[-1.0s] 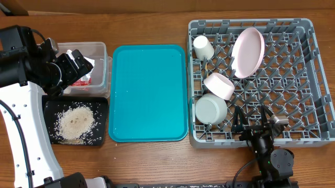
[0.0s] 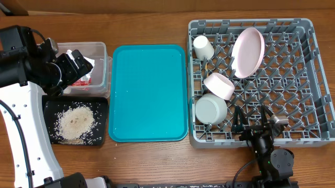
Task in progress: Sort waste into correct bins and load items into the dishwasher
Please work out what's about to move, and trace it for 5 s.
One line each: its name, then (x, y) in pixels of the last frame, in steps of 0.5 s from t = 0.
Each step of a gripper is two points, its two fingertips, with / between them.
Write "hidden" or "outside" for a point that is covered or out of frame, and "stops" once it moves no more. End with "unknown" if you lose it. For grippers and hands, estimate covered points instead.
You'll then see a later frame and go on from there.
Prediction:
robot's left gripper: (70, 84)/(92, 66) (87, 89)/(118, 82) (82, 98)/(114, 95) (91, 88)/(119, 92) (92, 103)/(118, 103) (86, 112)/(114, 109) stops

